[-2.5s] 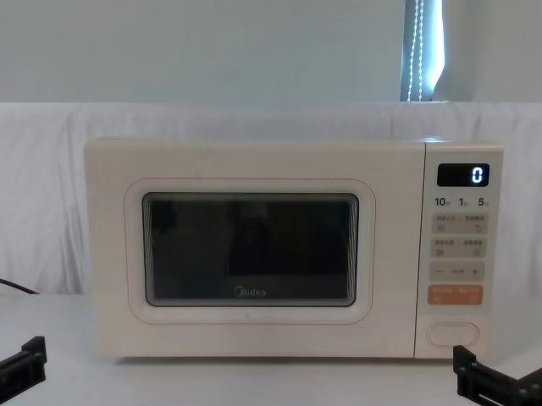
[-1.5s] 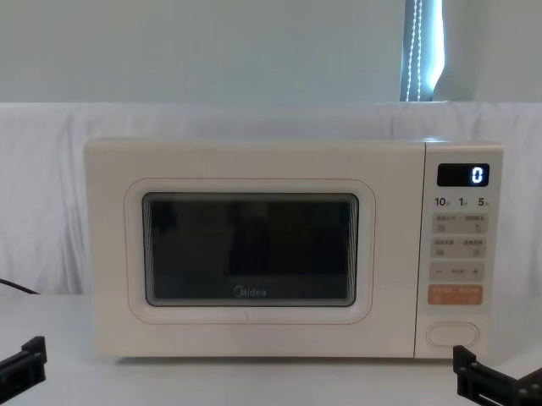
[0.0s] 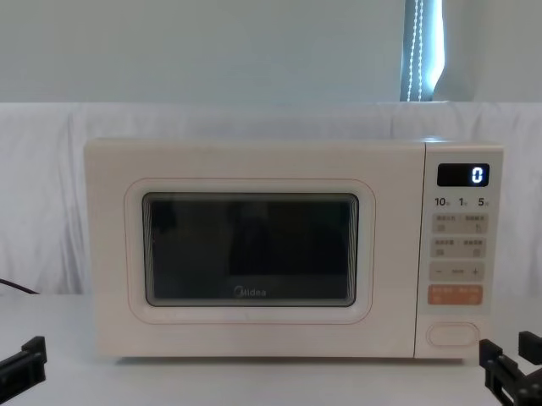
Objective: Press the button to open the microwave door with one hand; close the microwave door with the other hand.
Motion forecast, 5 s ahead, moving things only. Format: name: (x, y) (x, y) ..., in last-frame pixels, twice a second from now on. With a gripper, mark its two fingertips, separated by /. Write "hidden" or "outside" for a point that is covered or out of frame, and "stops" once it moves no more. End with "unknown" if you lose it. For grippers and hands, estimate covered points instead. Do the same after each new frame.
right gripper: (485, 348)/(524, 340) (493, 348)/(519, 343) (501, 348)/(513, 346) (487, 348)/(494, 347) (468, 341)/(474, 340) (456, 335)/(462, 334) (454, 332)/(460, 330) (454, 331)/(460, 329) (455, 331)/(461, 329) (451, 329)/(457, 328) (449, 329)/(455, 327)

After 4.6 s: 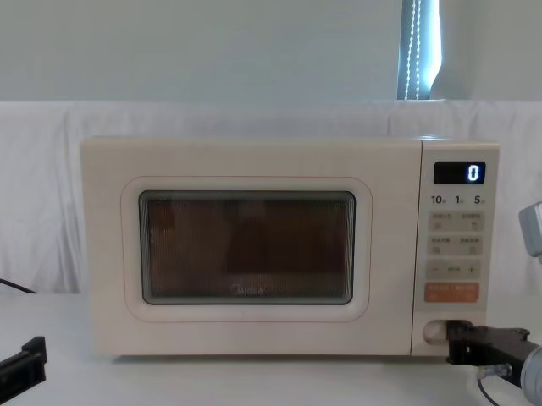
cream microwave door: (252, 249) (257, 257) (229, 281) (162, 285) (146, 286) stops
right gripper: (451, 329)/(456, 327) (449, 329)/(455, 327) (449, 329)/(455, 327) (457, 331)/(463, 329) (476, 343)/(482, 342) (487, 351)/(494, 349) (491, 353)/(498, 351) stops

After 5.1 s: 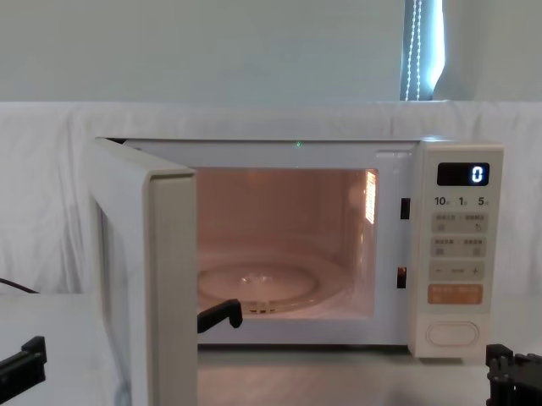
cream microwave door: (146, 286) (146, 286) (146, 286) (146, 286) (146, 286) (146, 286) (146, 286) (158, 286) (211, 284) (235, 280) (253, 273)
left gripper: (39, 347)/(0, 350) (25, 345)/(0, 348) (0, 347)/(0, 348) outside outside (9, 251)/(1, 251) (50, 222)/(40, 222) (105, 195)/(97, 194) (161, 178)/(153, 176) (186, 171)/(178, 169) (212, 169)/(204, 168)

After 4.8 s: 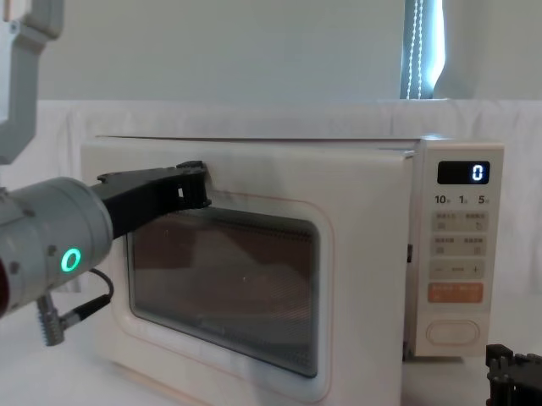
cream microwave door: (250, 276) (258, 268) (260, 262) (259, 256) (257, 253) (256, 250) stops
left gripper: (202, 170)/(195, 168) (226, 169)/(218, 167) (240, 168)/(233, 166) (250, 167)/(243, 165) (260, 164)/(253, 162) (264, 161)/(257, 160) (267, 162)/(261, 161) (271, 162)/(264, 161) (275, 162)/(268, 160) (251, 174)/(244, 173) (184, 207)/(177, 205)

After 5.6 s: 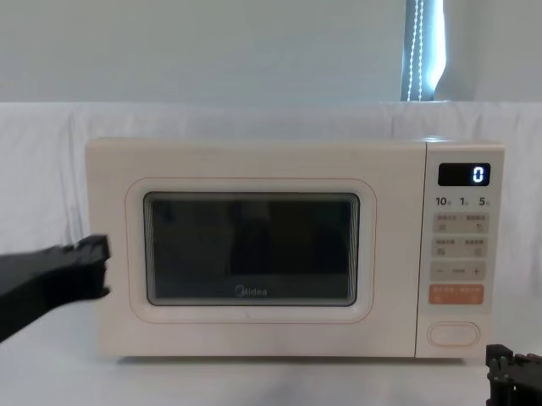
left gripper: (104, 245)/(96, 244) (97, 264)/(88, 263) (89, 282)/(81, 282) (86, 289)/(78, 289) (86, 288)/(78, 288) (86, 288)/(78, 288) (86, 288)/(78, 288) (86, 288)/(78, 288) (90, 287)/(75, 287) (103, 286)/(65, 287) (119, 286)/(51, 287)
right gripper: (491, 354)/(498, 352) (491, 354)/(498, 352) (491, 354)/(498, 352) (491, 354)/(498, 352) (491, 354)/(498, 352) (486, 353)/(501, 351) (478, 353)/(505, 350) (464, 354)/(517, 348) (455, 355)/(526, 348) stops

